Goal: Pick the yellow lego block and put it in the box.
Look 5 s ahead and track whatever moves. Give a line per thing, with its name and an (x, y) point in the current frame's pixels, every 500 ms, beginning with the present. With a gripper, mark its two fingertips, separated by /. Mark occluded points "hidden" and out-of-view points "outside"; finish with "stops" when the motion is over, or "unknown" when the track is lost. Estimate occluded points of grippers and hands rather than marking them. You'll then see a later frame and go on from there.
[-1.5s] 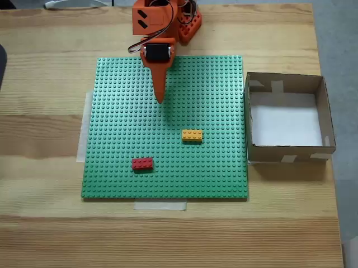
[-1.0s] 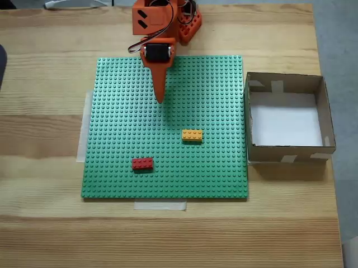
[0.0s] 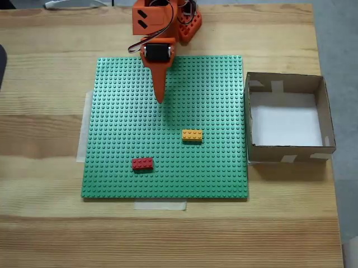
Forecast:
orange robot gripper: (160, 103)/(160, 99) (160, 103)/(160, 99) (160, 103)/(160, 99) (160, 103)/(160, 99) (160, 103)/(160, 99) (161, 99)/(161, 96) (163, 91)/(163, 88) (171, 94)/(171, 90) (182, 105)/(181, 101) (201, 136)/(200, 128) (203, 151)/(200, 130)

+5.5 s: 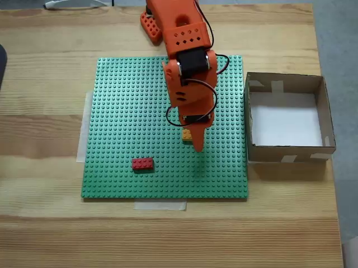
yellow lego block: (192, 135) (192, 135) (192, 135) (194, 134) (202, 126) (211, 119) (264, 91) (293, 86) (294, 98) (291, 109) (287, 119)
orange robot gripper: (199, 151)/(195, 129) (198, 154)/(193, 130) (195, 150)/(192, 131) (193, 142)/(192, 131) (202, 134)/(201, 123) (211, 127)/(209, 115) (266, 96)/(261, 86) (298, 91)/(289, 82) (299, 103)/(289, 94) (296, 114)/(287, 104) (293, 124)/(284, 114)

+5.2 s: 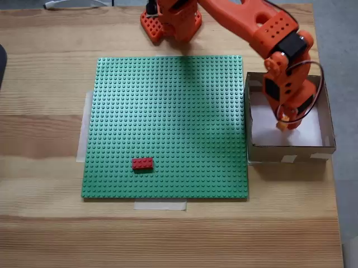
orange robot gripper: (291, 128)/(283, 118) (291, 120)/(284, 112) (291, 111)/(286, 105) (265, 104)/(262, 99) (203, 100)/(201, 96) (164, 99)/(164, 95) (164, 103)/(164, 99) stops

